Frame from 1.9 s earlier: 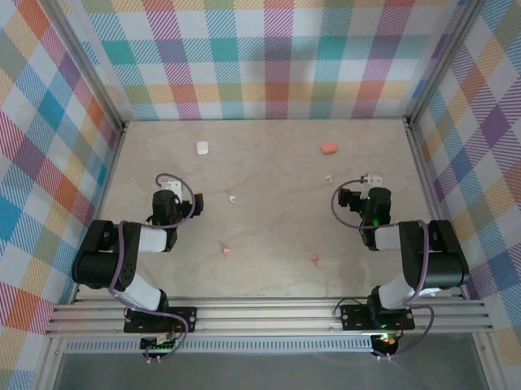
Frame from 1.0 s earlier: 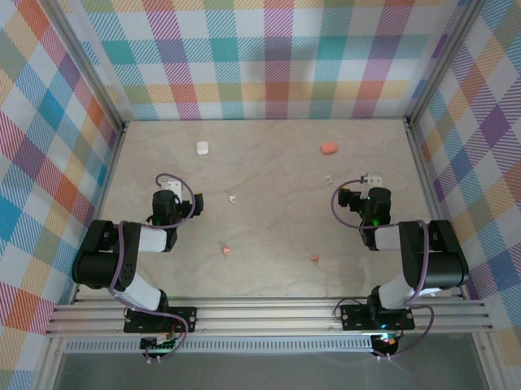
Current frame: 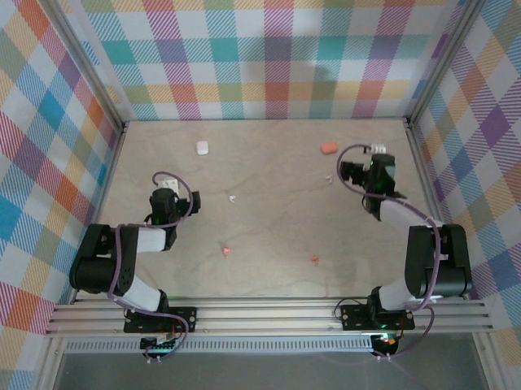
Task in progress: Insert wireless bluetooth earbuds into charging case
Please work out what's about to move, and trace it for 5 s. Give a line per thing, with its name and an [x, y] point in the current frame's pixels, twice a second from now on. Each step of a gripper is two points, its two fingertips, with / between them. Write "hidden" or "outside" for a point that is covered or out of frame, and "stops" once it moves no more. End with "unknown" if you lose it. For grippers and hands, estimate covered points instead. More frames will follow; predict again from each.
pink charging case: [329, 148] [329, 148] [329, 148] hidden hidden hidden [301, 201] [286, 224] [286, 225] [286, 225] [286, 220]
robot's left gripper: [163, 194]/[190, 193] [193, 164]/[219, 164] [254, 178]/[276, 184] [258, 184]/[280, 190] [261, 186]/[282, 192] [255, 187]/[278, 193] [227, 203]/[253, 208] [212, 211]/[239, 215] [208, 211]/[236, 214] [211, 216]/[238, 221] [222, 212]/[245, 219]
robot's right gripper: [348, 163]/[376, 164] [339, 130]/[365, 134] [317, 143]/[342, 140] [317, 154]/[340, 148] [320, 151]/[334, 147] [311, 165]/[323, 160] [288, 211]/[301, 208] [274, 225]/[296, 222] [267, 222]/[291, 217] [275, 225]/[290, 222] [272, 213]/[287, 212]

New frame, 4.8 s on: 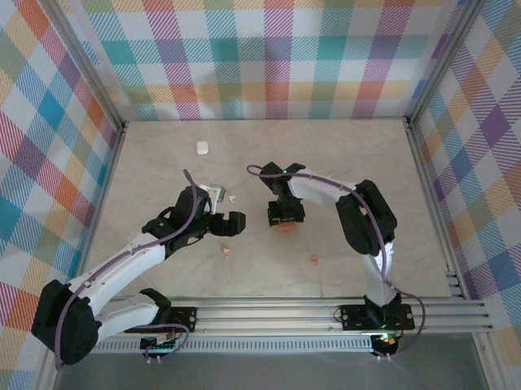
pink charging case: [286, 225] [285, 212] [285, 199] [284, 186] [276, 179] [259, 163] [253, 152] [252, 149] [250, 149] [256, 167] [262, 185]
robot's left gripper: [217, 213]/[242, 219] [233, 204]/[251, 212] [264, 184]/[277, 193] [278, 180]/[283, 184] [279, 179]/[282, 181] [246, 161]/[248, 162] [248, 151]/[248, 151] [247, 149]/[247, 149] [247, 149]/[247, 148] [236, 166]/[245, 173] [245, 185]/[250, 198]
robot's right gripper: [275, 224]/[290, 222] [266, 194]/[281, 196] [266, 176]/[279, 182] [273, 177]/[286, 183] [272, 173]/[288, 181] [286, 156]/[295, 158] [267, 154]/[270, 156] [259, 156]/[260, 158] [256, 153]/[256, 154] [270, 169]/[271, 166] [272, 192]/[272, 187]

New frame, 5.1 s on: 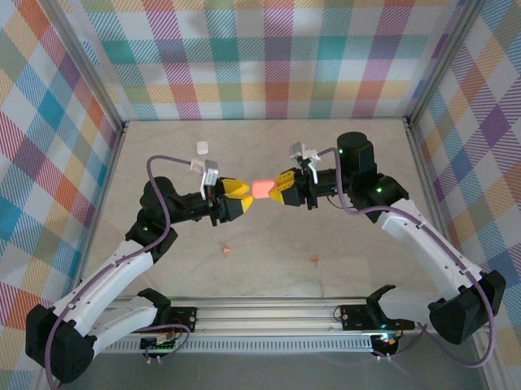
pink charging case: [264, 188] [263, 188] [263, 189] [263, 191] [264, 195] [263, 197] [269, 199] [265, 202] [260, 204] [256, 207] [256, 207]
robot's left gripper: [248, 184]/[252, 196] [260, 189]/[262, 197] [264, 188]/[266, 196] [264, 190]/[265, 193] [264, 193]/[265, 197] [264, 199]/[265, 203] [269, 200]/[270, 204] [263, 198]/[265, 201] [257, 205]/[259, 208] stops
robot's right gripper: [271, 192]/[271, 187] [270, 194]/[270, 190] [271, 194]/[271, 190] [271, 195]/[271, 190] [271, 194]/[273, 184] [270, 184]/[275, 176] [273, 187]/[280, 180] [294, 195]/[304, 194] [312, 249]/[320, 250] [312, 260]/[321, 259] [307, 259]/[318, 258]

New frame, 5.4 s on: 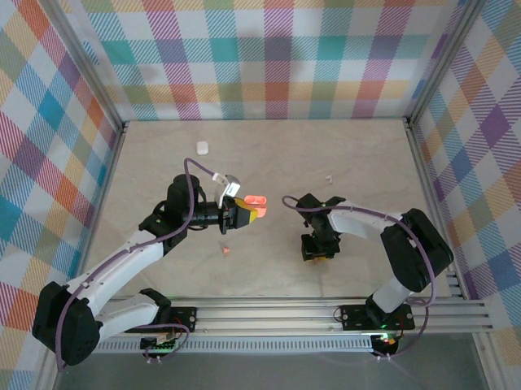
pink charging case: [255, 206] [255, 207] [255, 203] [252, 204] [255, 212] [264, 213] [274, 209] [279, 207] [275, 206] [272, 205] [267, 203]
pink earbud: [315, 260] [315, 260] [307, 236] [301, 224] hidden hidden hidden hidden hidden [277, 198] [275, 198]
robot's left gripper: [254, 207]/[256, 210] [254, 208]/[256, 211] [255, 202]/[257, 205] [253, 199]/[256, 202] [251, 212]/[253, 215] [275, 214]/[277, 216] [281, 209]/[283, 212] [278, 205]/[280, 209] [275, 205]/[277, 209] [272, 205]/[274, 209] [266, 202]/[268, 207]
robot's right gripper: [307, 259]/[317, 258] [310, 257]/[315, 256] [301, 231]/[305, 231] [298, 218]/[301, 218] [297, 219]/[299, 219] [304, 202]/[306, 202] [295, 190]/[296, 190] [290, 192]/[291, 191] [281, 189]/[282, 188] [280, 192]/[281, 191] [279, 193]/[280, 191]

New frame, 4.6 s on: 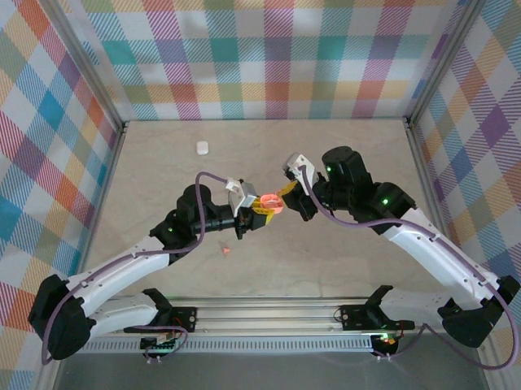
pink charging case: [271, 204] [265, 202] [265, 203] [265, 203] [265, 203] [265, 204] [265, 206] [263, 204] [253, 209] [229, 222] [202, 231]
pink earbud: [277, 198] [275, 198] [271, 202] [271, 203] [270, 204] [270, 204] [269, 206] [268, 205] [258, 209] [235, 222] [207, 230]
robot's left gripper: [271, 204]/[273, 208] [265, 202]/[267, 207] [265, 203]/[268, 209] [266, 204]/[268, 209] [266, 204]/[268, 209] [265, 204]/[267, 209] [265, 206]/[267, 211] [265, 205]/[267, 210] [254, 205]/[256, 209] [228, 224]/[231, 227] [201, 233]/[205, 236]
robot's right gripper: [280, 193]/[281, 191] [278, 193]/[279, 191] [274, 200]/[275, 197] [275, 201]/[276, 198] [274, 203]/[276, 200] [274, 205]/[275, 200] [272, 209]/[274, 201] [272, 212]/[275, 202] [275, 201]/[279, 192] [275, 203]/[283, 199] [249, 211]/[258, 209]

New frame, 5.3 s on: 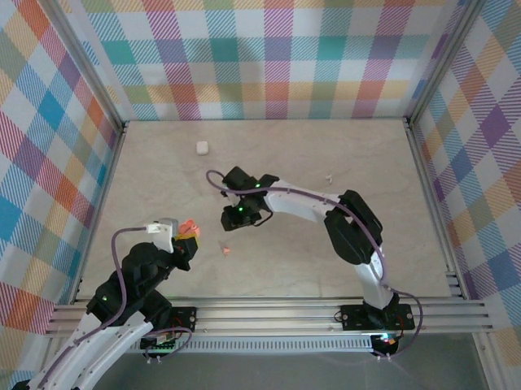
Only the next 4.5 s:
pink charging case: [189, 230] [182, 228] [182, 231] [184, 229] [196, 228] [217, 224] [242, 219] [261, 214] stops
pink earbud: [194, 228] [186, 226] [186, 227] [190, 227] [202, 226] [223, 222] [247, 217] [266, 212] stops
pink earbud: [226, 251] [226, 251] [226, 251] [232, 252] [270, 235] [297, 224] [308, 221] stops
robot's left gripper: [188, 233]/[192, 234] [180, 231]/[185, 232] [180, 233]/[185, 233] [183, 232]/[187, 232] [192, 230]/[197, 230] [218, 224]/[221, 224] [246, 219]/[249, 220] [263, 215]/[266, 217] stops
robot's right gripper: [225, 227]/[233, 224] [221, 249]/[231, 244] [222, 249]/[232, 244] [231, 247]/[236, 244] [265, 228]/[270, 227] [302, 218]/[312, 219] [306, 212]/[316, 215] [305, 216]/[314, 219] stops

